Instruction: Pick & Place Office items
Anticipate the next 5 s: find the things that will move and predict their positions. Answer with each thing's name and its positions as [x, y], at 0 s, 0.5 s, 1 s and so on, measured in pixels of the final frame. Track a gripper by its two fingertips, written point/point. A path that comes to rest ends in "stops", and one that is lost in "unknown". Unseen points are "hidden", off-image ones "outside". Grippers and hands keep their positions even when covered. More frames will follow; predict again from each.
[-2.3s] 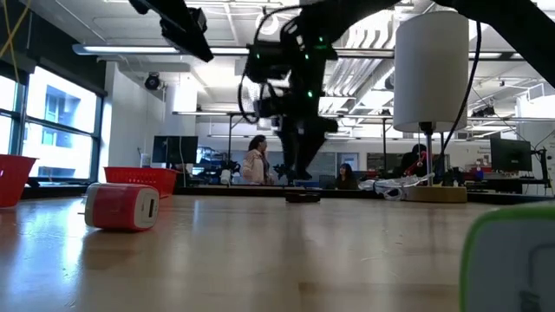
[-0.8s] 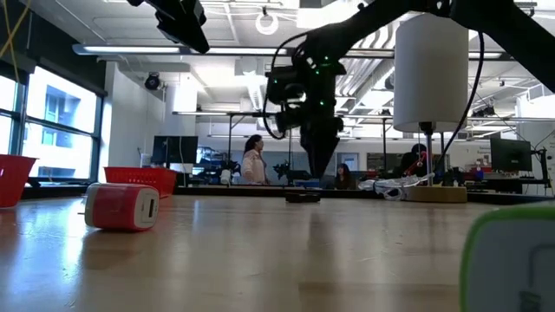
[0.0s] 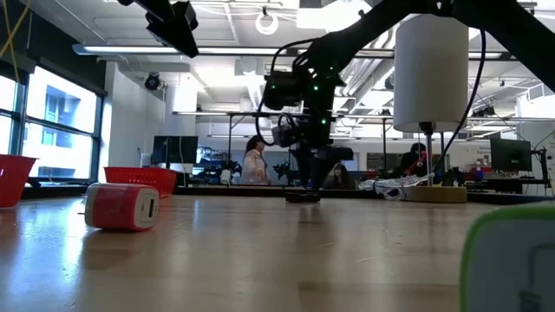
robot's left gripper: [197, 55]/[175, 22] [194, 56]/[169, 24] [194, 56]/[169, 24] [192, 57]/[168, 26] [192, 57]/[165, 28] [192, 59]/[167, 28] [193, 59]/[167, 29] [197, 58]/[172, 29] [200, 61]/[180, 34] [249, 94]/[247, 88] [263, 153]/[273, 153]
robot's right gripper: [315, 190]/[306, 185] [321, 191]/[311, 186] [324, 192]/[312, 186] [317, 193]/[297, 185] [328, 193]/[304, 186] [325, 194]/[300, 187] [323, 193]/[299, 187] [323, 190]/[300, 184] [344, 121]/[329, 123] [387, 56]/[381, 73] [416, 74]/[417, 83]

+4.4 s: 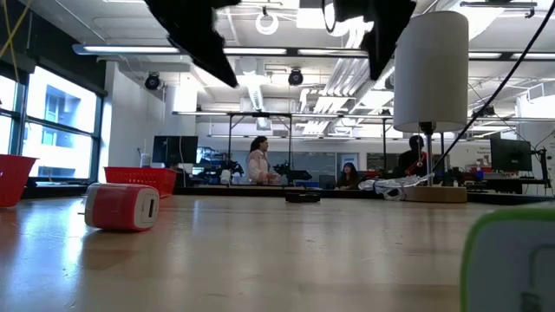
small flat black device: [303, 198] [303, 198] [303, 198] [303, 198] [303, 198] [302, 198] [299, 196] [284, 178] [263, 107] [258, 4] hidden
robot's left gripper: [235, 84]/[230, 77] [259, 147]/[267, 147] [272, 178]/[286, 181] [276, 198]/[291, 201] [287, 200]/[306, 203] [279, 216]/[294, 221] [280, 221]/[289, 224] [275, 172]/[281, 178] [255, 115]/[259, 115] outside outside
robot's right gripper: [379, 66]/[372, 83] [416, 64]/[414, 74] [389, 70]/[391, 89] [374, 42]/[373, 69] [374, 42]/[372, 69] [382, 35]/[376, 64] [380, 33]/[375, 63] [380, 31]/[375, 63] outside/[369, 43] [329, 1]/[351, 27] outside

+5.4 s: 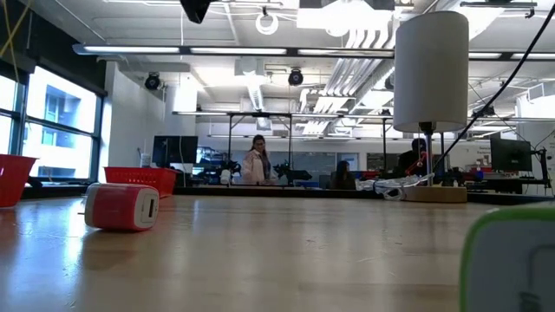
small flat black device: hidden hidden hidden hidden hidden hidden [255, 6] [255, 7] [254, 9] [251, 3] [234, 16]
robot's left gripper: outside outside outside outside outside outside outside/[234, 12] outside/[249, 28] outside/[252, 9] outside [234, 13]/[234, 18]
robot's right gripper: outside outside outside outside outside [289, 16]/[293, 27] outside/[272, 9] outside/[262, 12] outside/[264, 15] outside/[265, 20] [272, 1]/[274, 37]

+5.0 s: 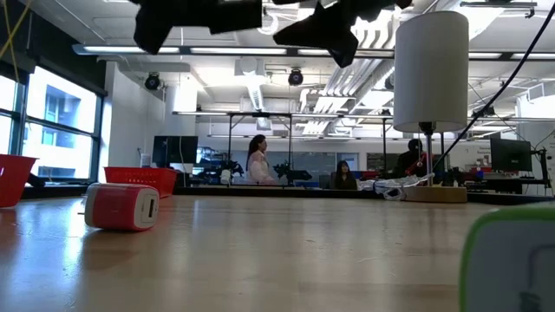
small flat black device: [234, 16] [172, 55] [103, 91] [18, 120] hidden hidden hidden hidden hidden hidden hidden
robot's left gripper: [234, 13]/[234, 18] [208, 95]/[206, 97] [108, 90]/[106, 89] outside outside outside outside outside outside outside outside
robot's right gripper: [272, 1]/[274, 37] outside/[283, 31] [278, 8]/[281, 41] [278, 8]/[279, 40] [277, 7]/[279, 40] [279, 4]/[280, 38] outside/[282, 34] stops

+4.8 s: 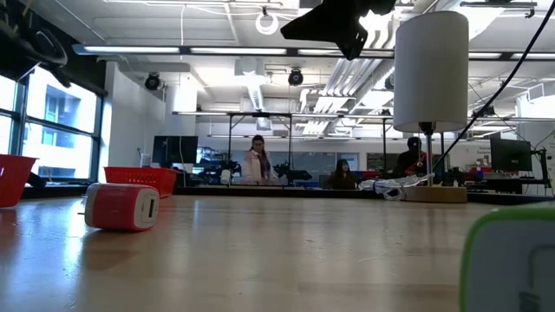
red and white USB charger: [121, 207] [121, 207] [121, 207] [121, 207] [121, 207] [121, 207] [121, 207] [120, 207] [116, 208] [102, 209] [90, 209]
robot's left gripper: outside outside [64, 45]/[26, 29] [127, 16]/outside [142, 119]/[99, 123] [132, 149]/[87, 151] [134, 168]/[93, 173] [136, 186]/[93, 188] [136, 205]/[90, 204] [116, 222]/[75, 219] [100, 223]/[62, 219]
robot's right gripper: outside/[282, 33] outside/[282, 33] outside/[289, 12] outside/[296, 7] outside/[299, 5] outside outside outside stops

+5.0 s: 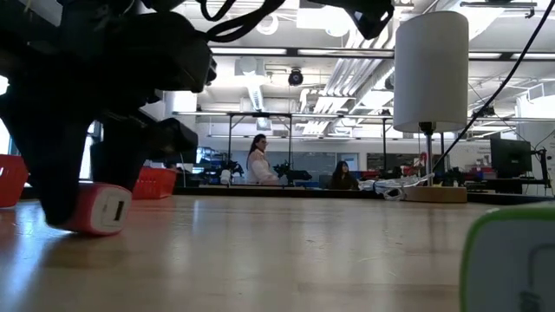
red and white USB charger: [90, 209] [165, 119] [201, 49] [210, 36] [226, 36] [242, 52] [251, 57] [256, 62] [256, 61] [255, 59] [254, 56]
robot's left gripper: [100, 223]/[62, 219] [176, 130]/[157, 132] [212, 52]/[206, 63] [217, 25]/[218, 36] [229, 31]/[233, 41] [241, 55]/[246, 62] [254, 62]/[258, 71] [258, 64]/[262, 72] [257, 63]/[262, 72] [257, 59]/[263, 67] [258, 54]/[264, 63]
robot's right gripper: outside outside outside/[296, 7] outside/[286, 25] outside/[279, 39] [254, 11]/[272, 48] [238, 36]/[256, 72] [237, 43]/[254, 75] [243, 55]/[251, 69] stops

